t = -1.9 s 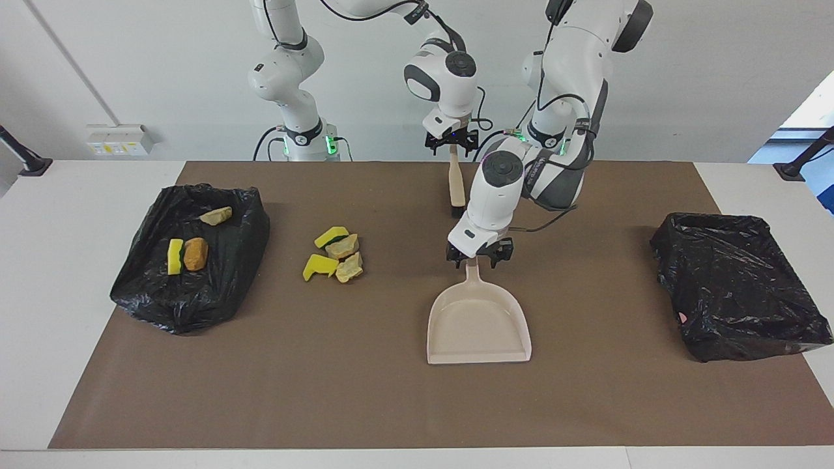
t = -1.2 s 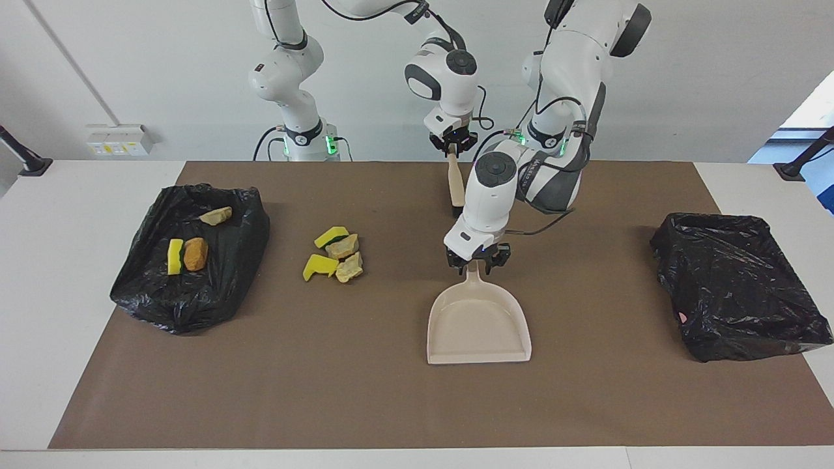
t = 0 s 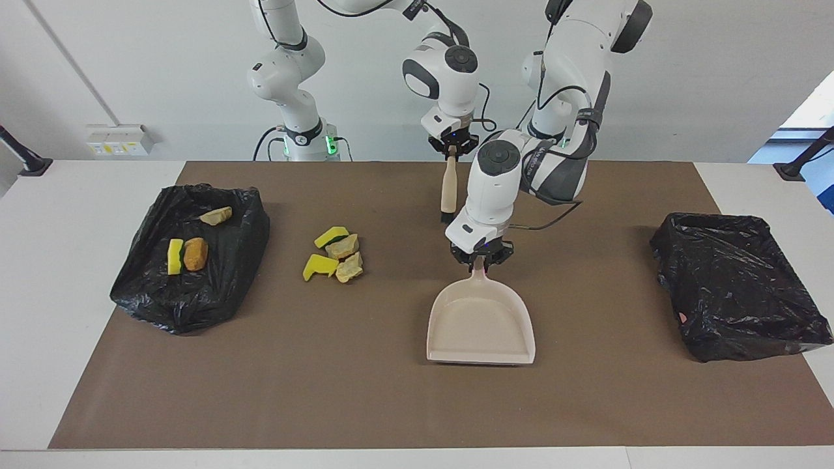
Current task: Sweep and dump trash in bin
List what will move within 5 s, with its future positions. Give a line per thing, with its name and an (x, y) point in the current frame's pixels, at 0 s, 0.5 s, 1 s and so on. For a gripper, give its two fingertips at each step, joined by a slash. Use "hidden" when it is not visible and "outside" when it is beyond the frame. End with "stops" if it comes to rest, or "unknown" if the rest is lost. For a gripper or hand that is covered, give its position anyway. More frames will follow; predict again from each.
beige dustpan: (480, 315) (480, 318) (469, 307) (458, 292) (449, 266) (443, 253) (442, 247) (442, 245) (443, 245) (446, 246) (450, 250)
beige hand brush with black bristles: (448, 184) (386, 199) (346, 219) (314, 236) (317, 246) (349, 239) (385, 234) (405, 230) (375, 223) (355, 217) (391, 213)
yellow sponge piece with dark backing: (331, 236) (331, 236) (331, 236) (332, 236) (337, 235) (369, 228) (386, 222) (395, 223) (404, 223) (403, 224) (415, 225)
notched yellow sponge piece: (319, 266) (319, 266) (319, 266) (322, 265) (334, 263) (368, 257) (410, 252) (435, 252) (441, 253) (442, 254) (447, 257)
croissant piece: (341, 246) (341, 246) (341, 246) (342, 246) (348, 244) (377, 238) (407, 231) (427, 229) (434, 231) (435, 233) (440, 235)
croissant piece: (349, 267) (349, 267) (349, 267) (351, 267) (359, 270) (377, 275) (400, 280) (408, 287) stops
robot's left gripper: (479, 269)/(492, 270) (493, 271)/(505, 275) (497, 263)/(506, 271) (496, 254)/(503, 264) (488, 239)/(493, 249) (482, 230)/(486, 240) (481, 226)/(484, 235) (482, 226)/(485, 235) (484, 227)/(487, 236) stops
robot's right gripper: (433, 153)/(442, 154) (383, 170)/(392, 171) (326, 197)/(336, 198) (289, 212)/(299, 212) (309, 213)/(319, 213) (345, 207)/(354, 206) (381, 202)/(390, 201) (402, 200)/(411, 198) (361, 185)/(371, 184) (341, 179)/(350, 178) (382, 183)/(391, 181)

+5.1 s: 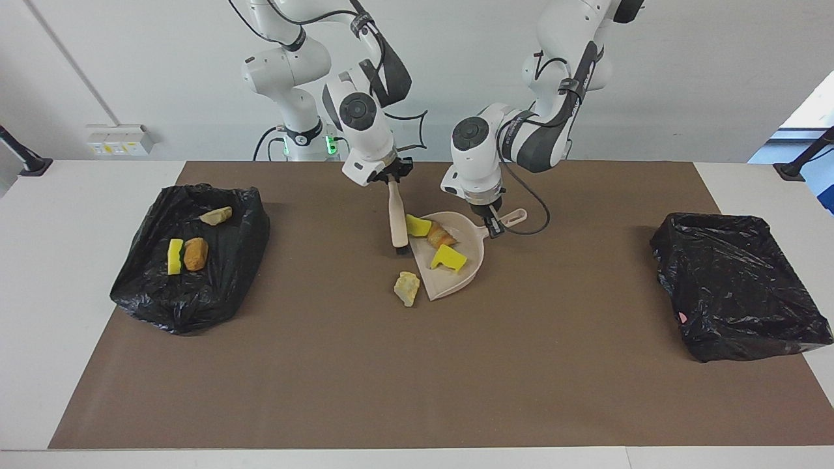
beige dustpan: (451, 250) (451, 250) (451, 251) (456, 255) (457, 255) (457, 255) (457, 255) (466, 249) (514, 241) (575, 234) (616, 232)
beige hand brush with black bristles: (396, 212) (410, 212) (381, 254) (370, 292) (400, 294) (414, 280) (420, 272) (417, 244) (398, 238) (416, 221) (423, 216)
yellow sponge piece with dark backing: (417, 225) (434, 225) (429, 234) (431, 240) (433, 240) (433, 240) (433, 239) (456, 227) (503, 217) (555, 210) (590, 210)
notched yellow sponge piece: (448, 258) (451, 262) (452, 265) (463, 268) (465, 268) (465, 268) (465, 268) (470, 265) (517, 256) (583, 248) (628, 247)
croissant piece: (440, 236) (453, 239) (458, 241) (463, 244) (464, 244) (464, 244) (464, 244) (479, 240) (527, 232) (586, 222) (625, 220)
croissant piece: (407, 288) (407, 288) (407, 288) (407, 288) (410, 284) (425, 272) (433, 264) (456, 249) (502, 240) (559, 233) (600, 233)
robot's left gripper: (489, 228)/(494, 237) (489, 228)/(494, 237) (489, 228)/(494, 237) (493, 228)/(499, 235) (494, 226)/(500, 234) (494, 226)/(500, 234) (498, 227)/(503, 236) (509, 228)/(513, 238) (558, 222)/(562, 232) (631, 205)/(639, 215) (706, 195)/(718, 204)
robot's right gripper: (389, 182)/(398, 180) (405, 184)/(414, 183) (360, 225)/(370, 223) (345, 263)/(354, 260) (371, 265)/(380, 260) (396, 242)/(404, 237) (410, 226)/(418, 221) (404, 209)/(414, 207) (387, 207)/(397, 206) (411, 190)/(420, 189) (417, 185)/(426, 185)

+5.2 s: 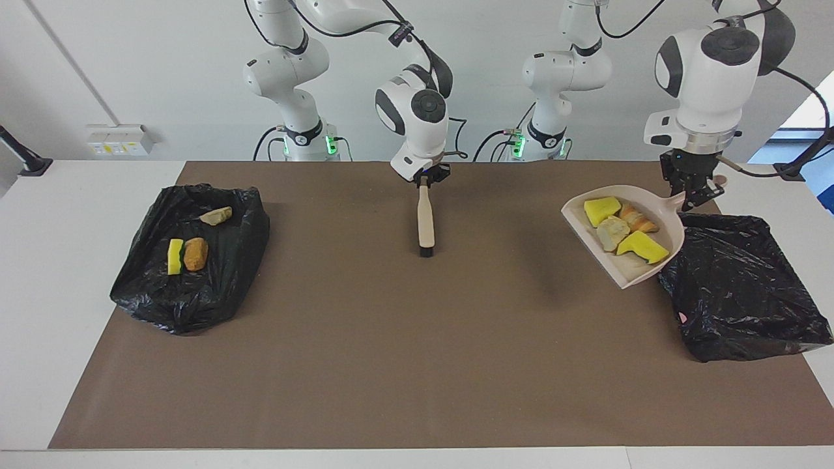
beige dustpan: (628, 232) (736, 235) (770, 248) (794, 248) (796, 234) (734, 243) (662, 258) (599, 274) (538, 299) (503, 313) (468, 319)
yellow sponge piece with dark backing: (601, 210) (698, 214) (721, 228) (712, 238) (693, 237) (693, 237) hidden (693, 237) stops
notched yellow sponge piece: (641, 246) (753, 247) (775, 261) (763, 276) (755, 289) stops
croissant piece: (636, 219) (739, 219) (763, 232) (749, 246) (723, 255) hidden hidden (723, 255) stops
croissant piece: (612, 233) (715, 236) (735, 252) (714, 270) (704, 270) (704, 270) hidden (704, 270) stops
robot's left gripper: (733, 191)/(746, 200) (794, 196)/(809, 204) outside outside outside (795, 195)/(808, 206) (704, 209)/(717, 218) (617, 224)/(631, 230) (547, 247)/(560, 251) (500, 262)/(514, 264) (462, 272)/(476, 272)
robot's right gripper: (415, 184)/(424, 183) (416, 184)/(425, 184) (414, 184)/(434, 183) (414, 189)/(445, 187) (381, 220)/(416, 217) (333, 237)/(374, 235) (291, 209)/(336, 209) (259, 175)/(307, 178) (221, 155)/(270, 159) (201, 156)/(249, 161) (170, 156)/(218, 158)

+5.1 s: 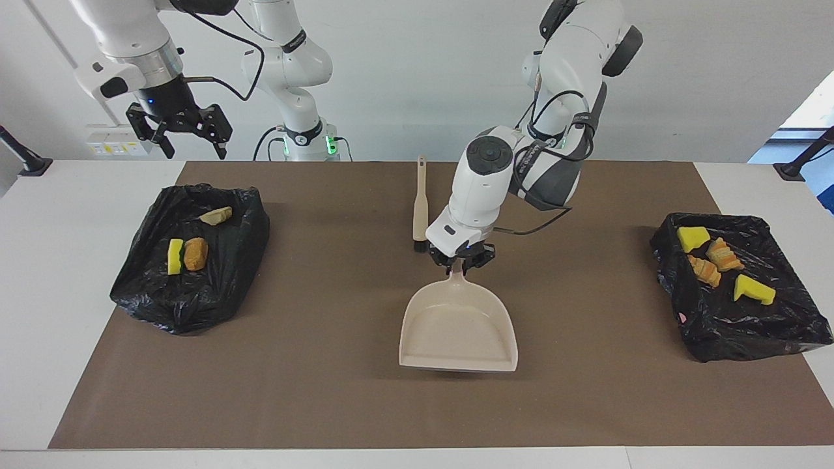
beige dustpan: (457, 320) (425, 332) stops
robot's left gripper: (450, 272)/(463, 273) (422, 285)/(435, 286) (422, 282)/(434, 284) (424, 281)/(436, 282) (423, 280)/(446, 282) (442, 264)/(481, 265) (501, 254)/(542, 248) (582, 217)/(628, 216) (646, 189)/(695, 189) (645, 169)/(694, 170) (646, 168)/(695, 169)

